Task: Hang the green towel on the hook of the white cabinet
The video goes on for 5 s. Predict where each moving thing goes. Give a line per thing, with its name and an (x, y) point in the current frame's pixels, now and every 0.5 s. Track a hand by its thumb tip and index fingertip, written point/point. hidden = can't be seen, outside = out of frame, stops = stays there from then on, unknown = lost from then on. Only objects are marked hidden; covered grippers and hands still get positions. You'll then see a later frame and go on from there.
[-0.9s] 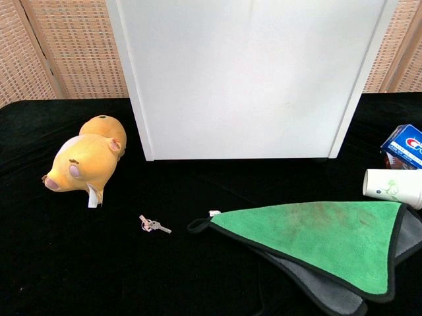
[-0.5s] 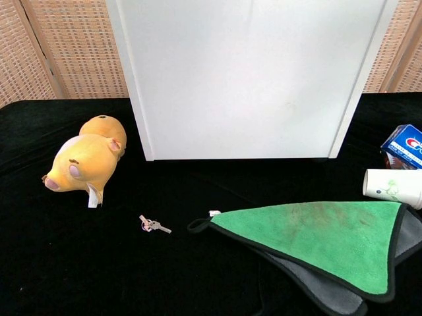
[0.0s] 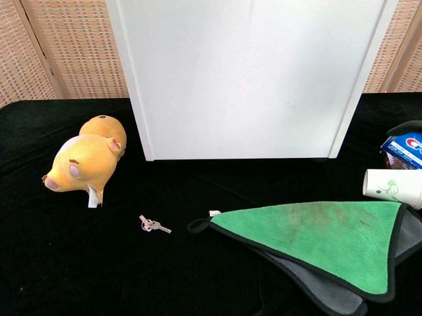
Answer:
green and gray towel: (330, 248) (330, 248) (330, 248) (337, 251) (336, 250) (311, 204) (277, 147) (257, 113) (260, 106) (272, 101) (282, 107)
five-fingered robot hand: (421, 187)/(386, 133) (368, 228)/(317, 171) (328, 255)/(273, 200) (316, 258)/(277, 213) (304, 242)/(284, 213) (305, 186)/(289, 157) (296, 125)/(285, 93) (286, 87)/(280, 54) (286, 79)/(282, 47) (300, 75)/(296, 43) (311, 82)/(306, 53)

